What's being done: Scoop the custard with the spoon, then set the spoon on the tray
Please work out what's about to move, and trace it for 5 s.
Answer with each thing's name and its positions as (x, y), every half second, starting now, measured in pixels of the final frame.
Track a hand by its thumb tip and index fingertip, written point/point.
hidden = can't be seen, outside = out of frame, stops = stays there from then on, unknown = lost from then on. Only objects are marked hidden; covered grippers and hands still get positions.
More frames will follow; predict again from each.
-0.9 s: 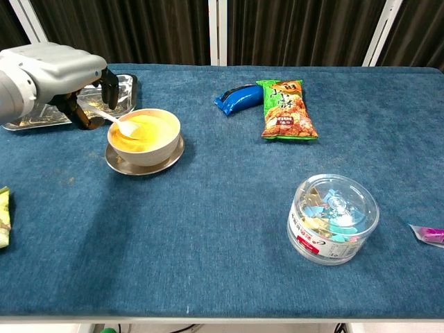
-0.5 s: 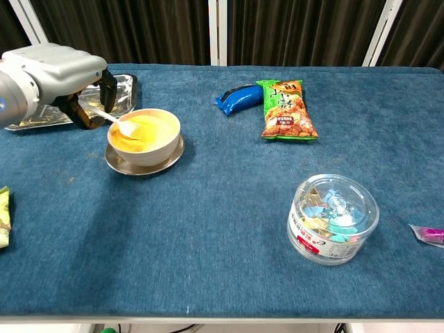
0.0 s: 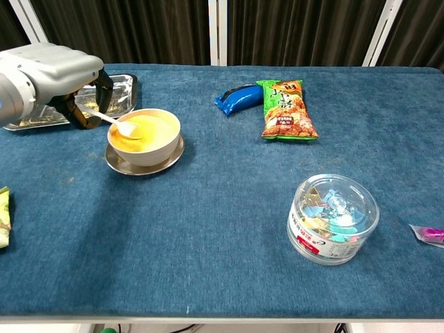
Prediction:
white plastic spoon: (114, 122) (114, 122) (115, 122) (116, 118) (115, 107) (128, 122) (119, 117) (112, 104) (105, 98) (117, 116) (119, 118)
five-fingered robot hand: (96, 121)/(103, 110) (95, 119)/(102, 109) (97, 116)/(105, 107) (98, 109)/(106, 101) (99, 94)/(108, 87) (111, 112)/(119, 104) (104, 112)/(112, 104) (95, 99)/(103, 90) (87, 88)/(95, 80) (98, 108)/(106, 101) (106, 114)/(114, 106)

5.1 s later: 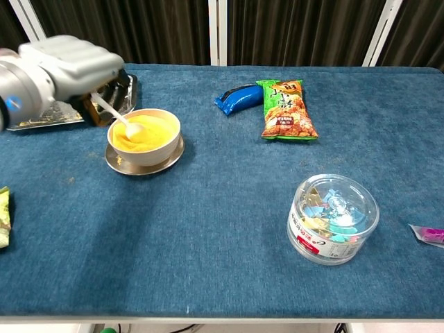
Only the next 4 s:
white plastic spoon: (120, 118) (105, 99) (103, 94) (111, 95) (117, 93) (99, 76) (65, 82) (58, 115) (58, 115)
five-fingered robot hand: (108, 116)/(116, 108) (89, 94)/(96, 85) (86, 87)/(93, 78) (94, 85)/(102, 77) (101, 84)/(109, 75) (78, 74)/(83, 63) (42, 82)/(46, 72) (43, 110)/(40, 102) outside

